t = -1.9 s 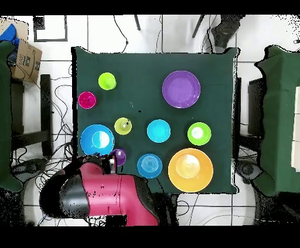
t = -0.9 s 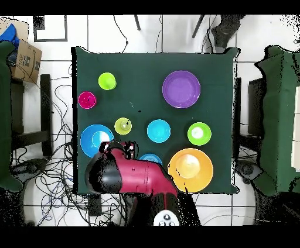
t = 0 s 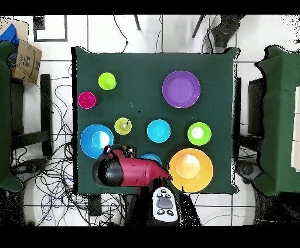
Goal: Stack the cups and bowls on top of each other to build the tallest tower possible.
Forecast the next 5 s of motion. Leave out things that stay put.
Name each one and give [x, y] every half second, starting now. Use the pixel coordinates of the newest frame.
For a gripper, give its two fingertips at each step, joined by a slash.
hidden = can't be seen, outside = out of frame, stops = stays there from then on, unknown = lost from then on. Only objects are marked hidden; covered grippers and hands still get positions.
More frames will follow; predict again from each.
gripper: [118, 145]/[127, 145] [118, 142]/[127, 142] [115, 142]/[125, 143] [114, 144]/[124, 145] [117, 145]/[126, 146] [118, 146]/[127, 147] [122, 149]/[131, 150] [124, 155]/[133, 156] [122, 161]/[130, 162] stops

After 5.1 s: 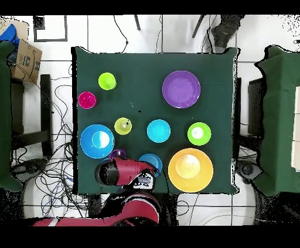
purple cup: [118, 157] [118, 157] [118, 157] [117, 156] [114, 156] [115, 153] [116, 152] [116, 151] [112, 151] [110, 153] [107, 156]
large blue bowl: [97, 141] [97, 141] [97, 141] [97, 141] [96, 140] [93, 132] stops
gripper: [122, 159]/[131, 160] [120, 158]/[129, 159] [117, 156]/[126, 157] [115, 154]/[124, 155] [120, 155]/[121, 155] [122, 153]/[122, 153] [123, 152]/[123, 152] [123, 151]/[123, 151] [120, 151]/[120, 151] [117, 154]/[117, 154] [115, 157]/[115, 157]

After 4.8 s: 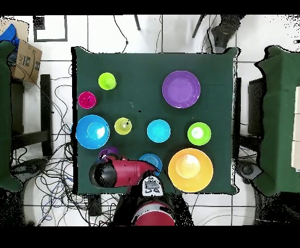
purple cup: [108, 156] [106, 156] [106, 157] [109, 156] [110, 153] [112, 150] [113, 147] [115, 148] [118, 145] stops
gripper: [116, 156]/[116, 156] [114, 157]/[114, 157] [115, 158]/[115, 158] [118, 157]/[118, 157] [120, 153]/[120, 153] [121, 149]/[121, 149] [122, 147]/[122, 147] [124, 149]/[124, 149] [126, 145]/[126, 145] stops

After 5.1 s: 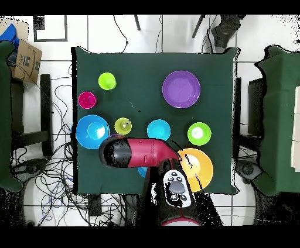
gripper: [126, 143]/[126, 143] [126, 143]/[126, 143] [126, 143]/[126, 143] [124, 144]/[124, 144] [124, 143]/[124, 143] [124, 142]/[124, 142] [126, 139]/[126, 139] [126, 139]/[126, 139] [122, 139]/[122, 139] [121, 138]/[121, 138] [121, 136]/[121, 136]

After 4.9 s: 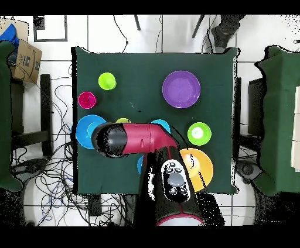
gripper: [121, 136]/[121, 136] [122, 128]/[122, 128] [122, 125]/[122, 125] [126, 126]/[126, 126] [133, 128]/[133, 128] [134, 128]/[134, 128] [132, 129]/[132, 129] [126, 131]/[133, 132] [122, 131]/[131, 132] [122, 131]/[131, 132] [120, 131]/[129, 131]

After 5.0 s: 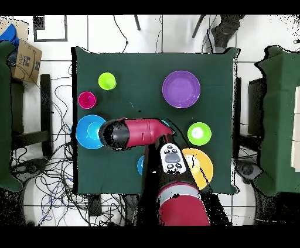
purple cup: [123, 126] [122, 126] [123, 126] [123, 126] [124, 126] [123, 126] [125, 129] [128, 131] [132, 132] [135, 132] hidden
translucent yellow-green cup: hidden hidden [123, 126] [123, 126] [124, 126] [123, 126] [125, 127] [128, 129] [130, 128] stops

